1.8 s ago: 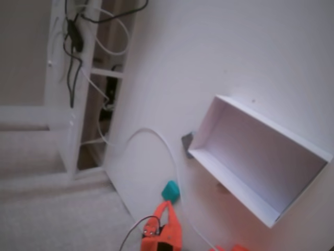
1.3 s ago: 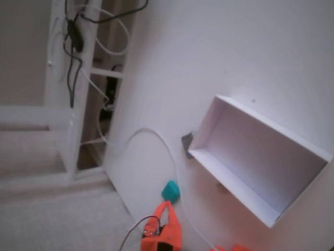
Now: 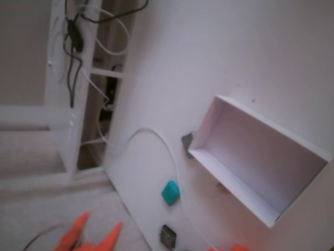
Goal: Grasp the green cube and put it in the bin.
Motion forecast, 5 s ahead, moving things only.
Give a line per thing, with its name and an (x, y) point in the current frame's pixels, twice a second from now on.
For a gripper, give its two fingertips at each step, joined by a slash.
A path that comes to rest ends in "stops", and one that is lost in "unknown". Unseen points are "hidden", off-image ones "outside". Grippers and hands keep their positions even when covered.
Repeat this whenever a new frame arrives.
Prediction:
green cube: (171, 193) (171, 193) (171, 193) (172, 194) (174, 195) (174, 194) (172, 188) (172, 169) (172, 150) (204, 141) (230, 133)
orange gripper: (88, 213)/(122, 223) (158, 195)/(181, 202) (161, 191)/(184, 199) (164, 192)/(185, 199) (169, 192)/(185, 199) (169, 191)/(182, 197) (166, 184)/(181, 191) (164, 163)/(183, 173) (161, 142)/(184, 154) (176, 135)/(210, 153) (181, 129)/(226, 152)

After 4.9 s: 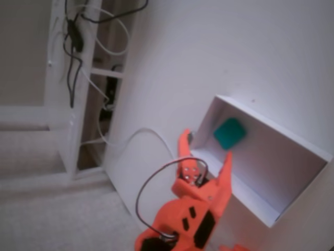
orange gripper: (188, 129)/(230, 152) (101, 159)/(149, 157) (61, 210)/(107, 192) (108, 219)/(146, 213) (154, 214)/(172, 215) (172, 216)/(175, 216) stops

